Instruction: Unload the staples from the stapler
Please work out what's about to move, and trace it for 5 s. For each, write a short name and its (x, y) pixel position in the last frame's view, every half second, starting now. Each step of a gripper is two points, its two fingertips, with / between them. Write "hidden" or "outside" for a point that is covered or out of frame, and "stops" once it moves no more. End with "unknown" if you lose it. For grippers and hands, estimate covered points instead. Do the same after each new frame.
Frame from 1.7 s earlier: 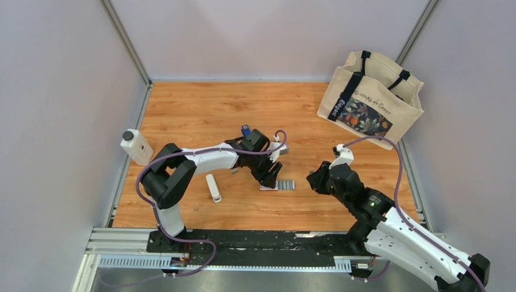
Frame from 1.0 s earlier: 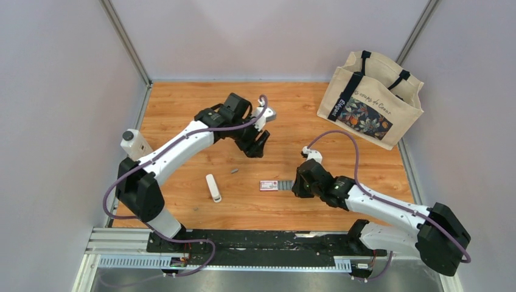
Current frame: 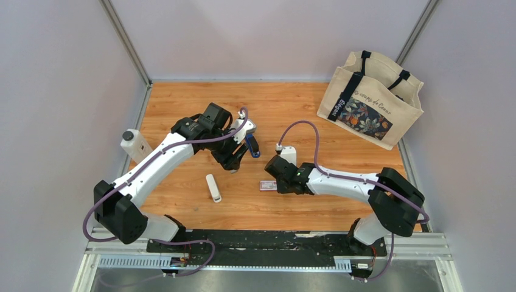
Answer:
robot's left gripper: (230, 157)/(239, 168) (230, 157)/(239, 168) (230, 157)/(239, 168) (230, 157)/(239, 168) (230, 158)/(238, 168) (230, 158)/(238, 168) (229, 158)/(238, 168) (229, 157)/(238, 168) (229, 157)/(238, 168) (238, 158)/(246, 169) (258, 157)/(266, 167)

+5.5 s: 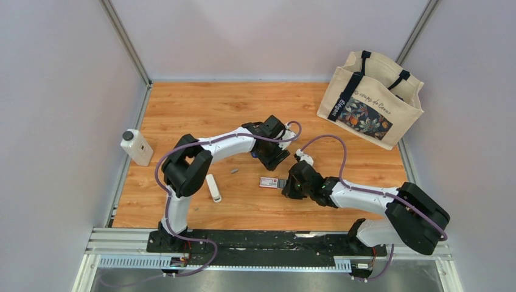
robot's left gripper: (267, 160)/(274, 170) (271, 166)/(277, 177) (271, 167)/(277, 177) (270, 168)/(276, 179) (268, 170)/(274, 181) (261, 156)/(269, 166) (255, 150)/(263, 161) (239, 157)/(247, 169) (234, 161)/(241, 173) (234, 168)/(237, 173) (240, 174)/(240, 175)
robot's right gripper: (283, 192)/(283, 192) (281, 190)/(281, 190) (282, 189)/(282, 189) (282, 189)/(282, 189) (283, 191)/(283, 191) (280, 185)/(280, 185) (277, 185)/(277, 185) (278, 176)/(278, 176) (286, 180)/(288, 180) (290, 183)/(292, 183) (291, 184)/(292, 184)

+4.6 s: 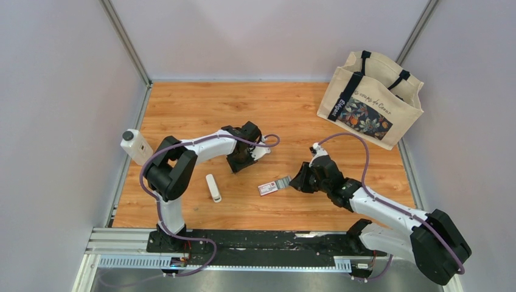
robot's left gripper: (234, 169)/(236, 172) (242, 174)/(242, 175) (250, 164)/(250, 164) (248, 161)/(250, 167) (246, 151)/(249, 157) (253, 164)/(255, 170) (253, 161)/(255, 167) (251, 160)/(253, 167) (252, 164)/(254, 167) (250, 174)/(250, 174) (250, 179)/(251, 180)

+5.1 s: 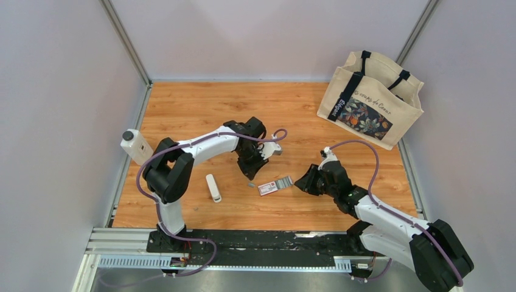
small silver staple strip: (251, 185) (251, 185) hidden hidden hidden hidden hidden (273, 153) (276, 149) stops
robot's left gripper: (252, 178)/(252, 179) (250, 181)/(251, 188) (255, 178)/(252, 191) (256, 179)/(253, 190) (257, 181)/(254, 190) (253, 184)/(253, 185) (266, 164)/(266, 164) (276, 147)/(276, 147) (280, 138)/(280, 138) stops
robot's right gripper: (295, 183)/(298, 184) (295, 182)/(298, 183) (296, 182)/(300, 183) (298, 182)/(302, 183) (298, 182)/(302, 183) (299, 181)/(303, 183) (299, 175)/(303, 175) (293, 151)/(296, 147) (279, 155)/(280, 150) (280, 149)/(281, 146) (274, 149)/(275, 145)

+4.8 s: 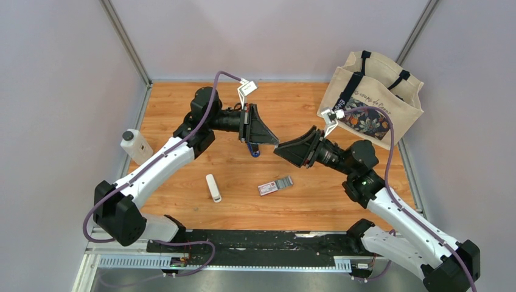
robot's left gripper: (279, 141)/(279, 141) (278, 141)/(278, 141) (274, 139)/(276, 144) (247, 129)/(257, 140) (226, 150)/(236, 163) (226, 154)/(235, 166) stops
robot's right gripper: (275, 149)/(276, 146) (274, 147)/(274, 145) (275, 149)/(276, 148) (282, 170)/(283, 170) (284, 187)/(286, 187) (284, 184)/(286, 183) (284, 185)/(286, 184) (284, 185)/(286, 184) (283, 186)/(286, 184) (284, 185)/(288, 183) (283, 181)/(287, 180)

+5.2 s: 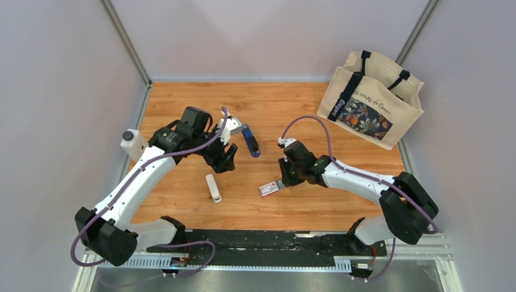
robot's right gripper: (283, 182)/(288, 180) (285, 185)/(289, 183) (286, 183)/(288, 182) (285, 183)/(289, 182) (286, 184)/(288, 183) (286, 184)/(287, 183) (287, 180)/(287, 180) (300, 169)/(301, 169) (307, 164)/(308, 164) stops

